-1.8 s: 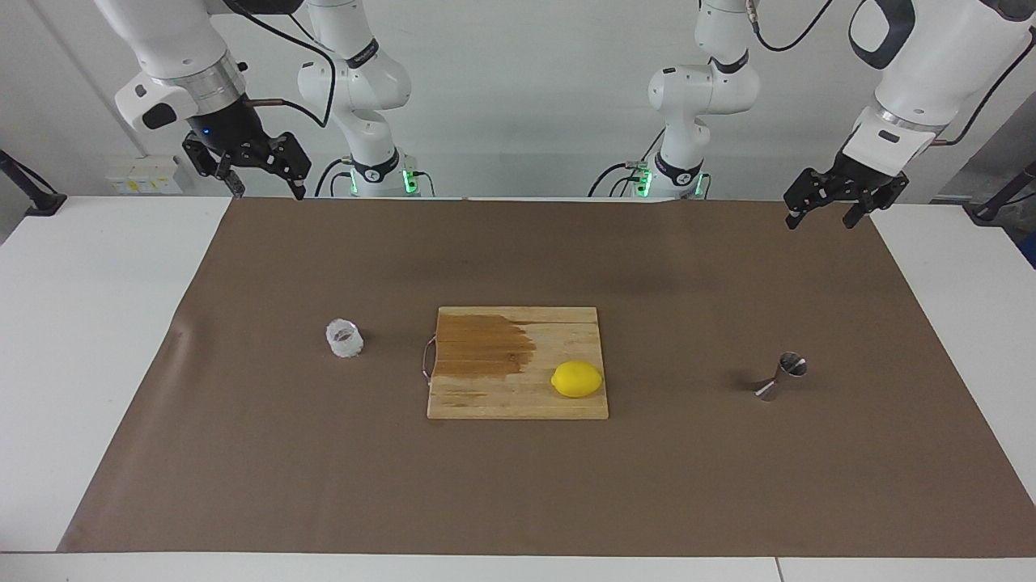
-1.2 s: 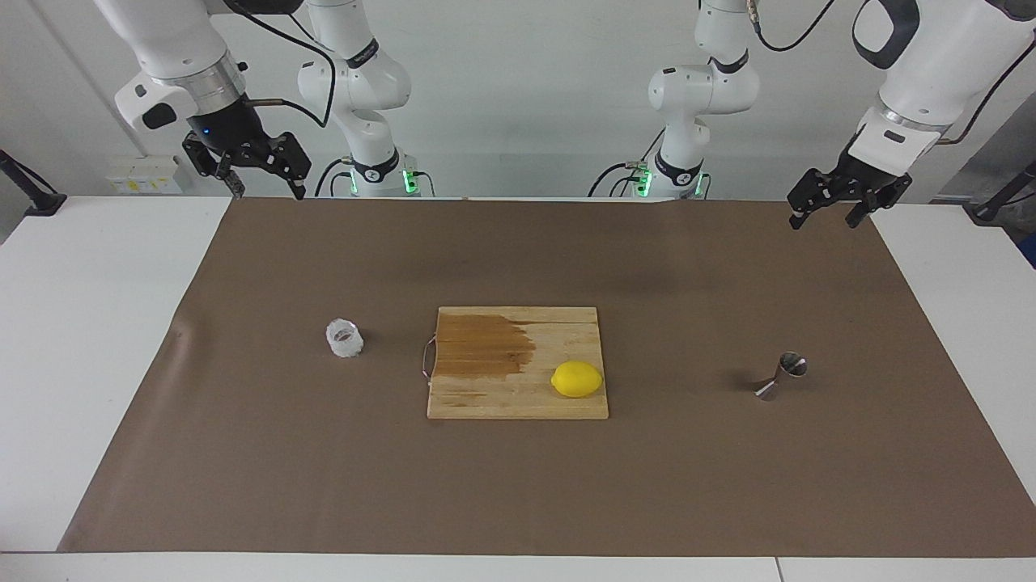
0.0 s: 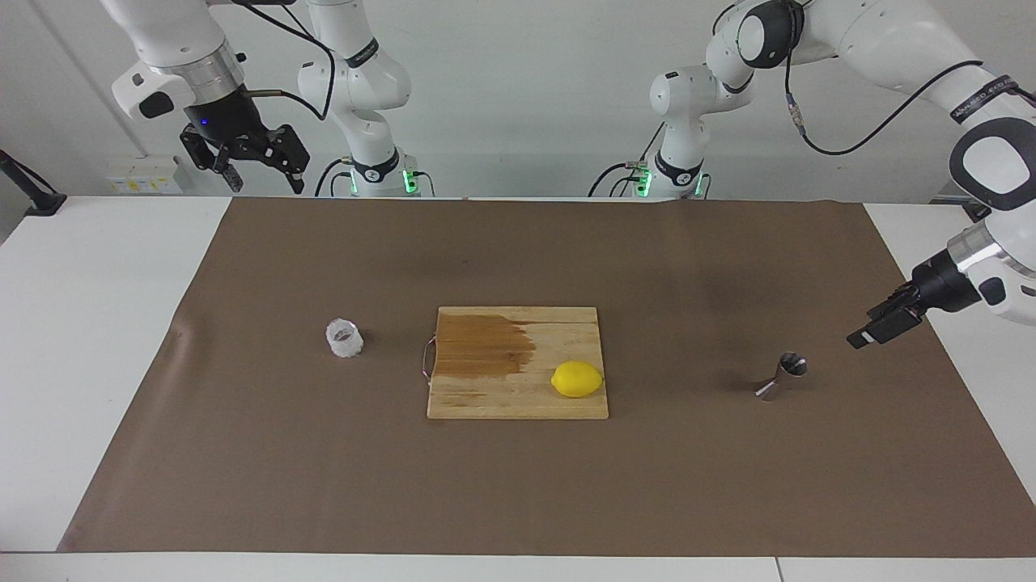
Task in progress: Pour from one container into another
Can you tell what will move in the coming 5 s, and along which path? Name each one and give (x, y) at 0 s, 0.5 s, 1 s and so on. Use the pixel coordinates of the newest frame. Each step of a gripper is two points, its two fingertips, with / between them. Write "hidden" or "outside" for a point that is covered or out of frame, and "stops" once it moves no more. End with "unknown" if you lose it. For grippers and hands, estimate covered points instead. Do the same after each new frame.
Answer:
robot's left gripper: (856, 342)/(874, 318) (870, 391)/(861, 354) (856, 406)/(841, 367) (825, 393)/(803, 351) (802, 397)/(778, 356) (795, 397)/(767, 357) (795, 390)/(765, 352) (789, 392)/(757, 355) (790, 392)/(761, 361) (788, 392)/(764, 368) (789, 393)/(769, 374)

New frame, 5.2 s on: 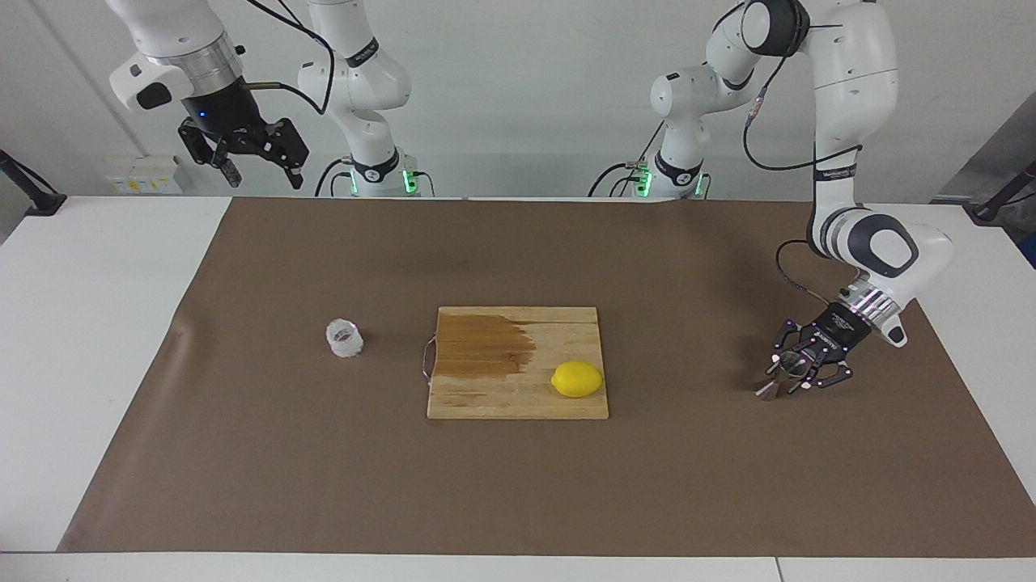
metal jigger: (782, 377) (783, 377) (787, 380) (761, 369) (715, 351) (639, 328) (571, 318) (540, 325) (514, 336) (507, 335) (507, 339)
robot's left gripper: (792, 395)/(772, 376) (793, 396)/(773, 380) (790, 394)/(780, 385) (782, 388)/(772, 379) (715, 363)/(706, 354) (639, 343)/(632, 334) (569, 332)/(560, 324) (547, 343)/(539, 335) (515, 350)/(507, 342) stops

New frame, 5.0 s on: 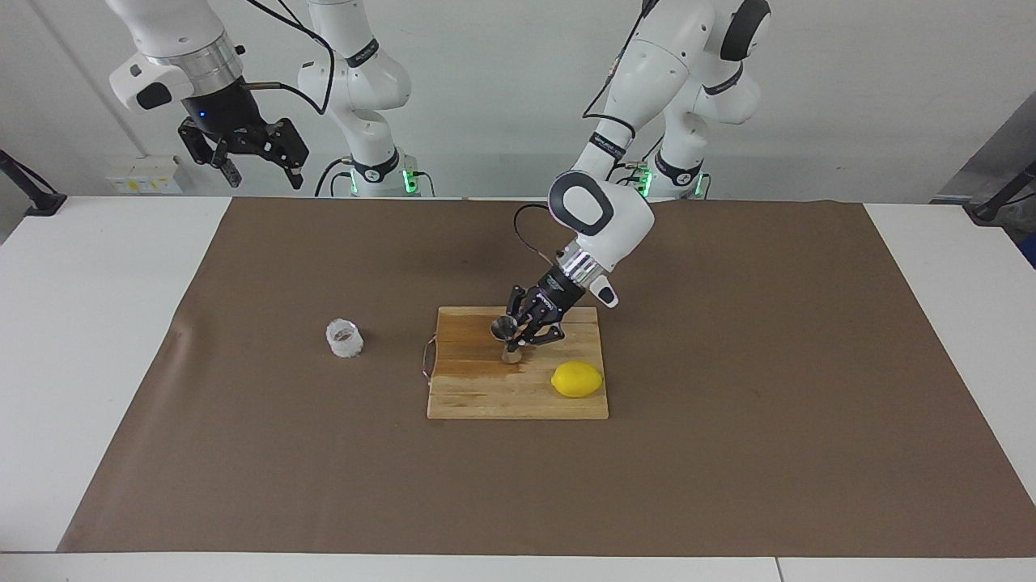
robot's left gripper: (508, 353)/(501, 344) (507, 352)/(501, 344) (502, 352)/(496, 344) (503, 353)/(498, 345) (503, 353)/(495, 342) (516, 360)/(493, 327) (532, 364)/(509, 333) (543, 367)/(527, 339) (559, 367)/(557, 346) (593, 370)/(613, 358) (662, 368)/(697, 357)
robot's right gripper: (239, 182)/(297, 184) (239, 182)/(297, 184) (239, 182)/(297, 184) (239, 182)/(297, 184) (239, 182)/(297, 184) (239, 182)/(297, 184) (245, 174)/(304, 166) (221, 204)/(274, 175) (226, 250)/(260, 210) (269, 328)/(285, 287) (311, 349)/(322, 309)

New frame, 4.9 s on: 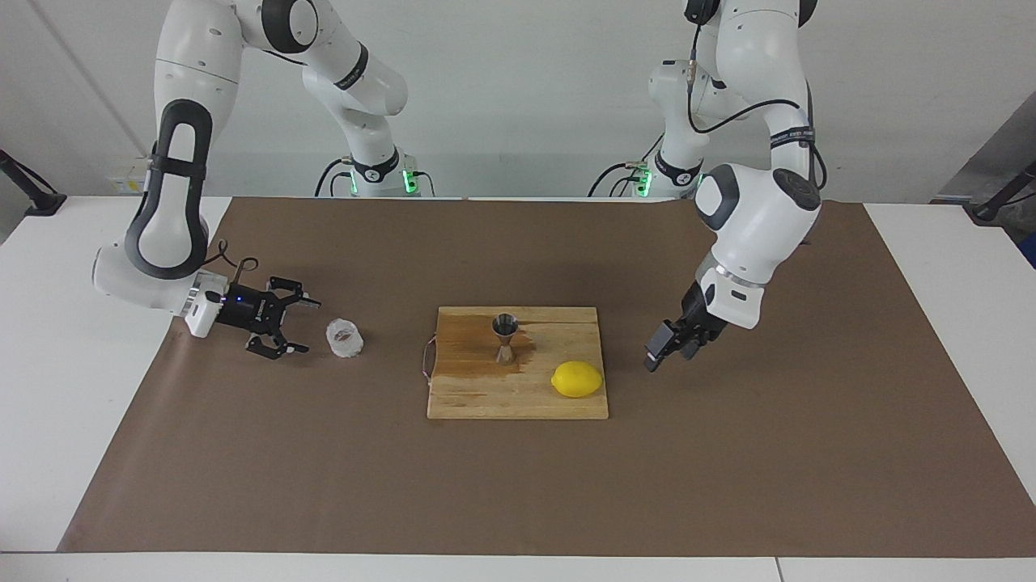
small clear glass: (343, 338) (343, 338) (343, 338) (345, 335) (354, 329) (398, 317) (435, 311) (464, 309) (482, 309) stops
robot's left gripper: (652, 368)/(685, 358) (725, 348)/(770, 341) (788, 313)/(838, 309) (790, 277)/(842, 274) (773, 241)/(824, 240) (768, 231)/(818, 229) (768, 226)/(819, 224) (779, 232)/(831, 229) stops
robot's right gripper: (308, 350)/(320, 309) (331, 352)/(341, 312) (351, 357)/(362, 318) (356, 353)/(365, 322) (364, 350)/(369, 330) (408, 343)/(413, 322) (443, 334)/(450, 313) (473, 335)/(479, 314) (476, 336)/(482, 316) (484, 334)/(490, 316) (476, 337)/(483, 319)

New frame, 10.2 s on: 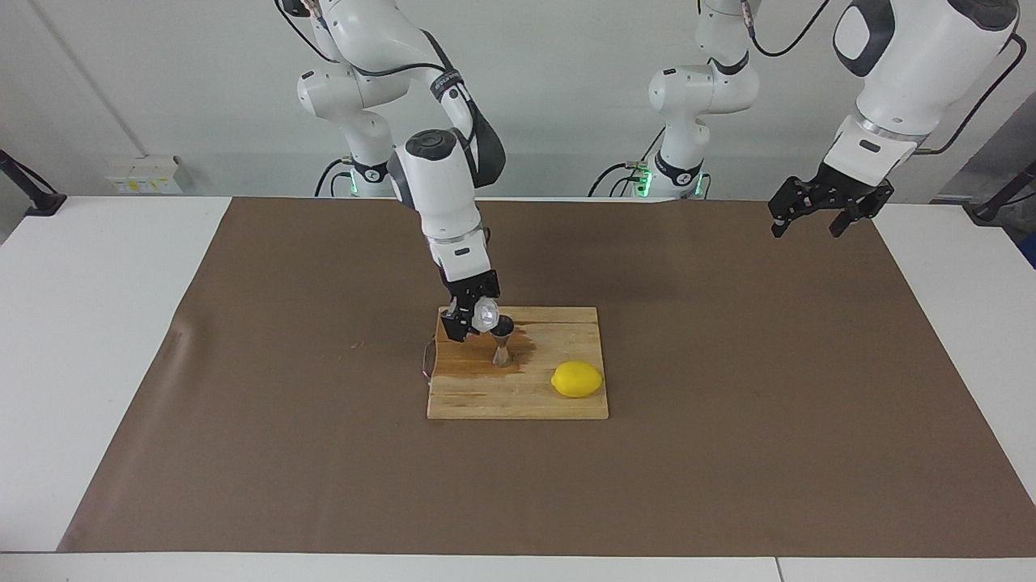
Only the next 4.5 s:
small clear glass: (484, 314) (476, 317) (476, 317) (460, 319) (421, 315) (378, 308) (359, 315) (353, 329) stops
robot's right gripper: (476, 340)/(484, 329) (471, 342)/(478, 333) (472, 342)/(478, 333) (465, 346)/(470, 336) (439, 341)/(443, 331) (392, 331)/(396, 321) (383, 330)/(386, 321) (375, 347)/(378, 339) stops

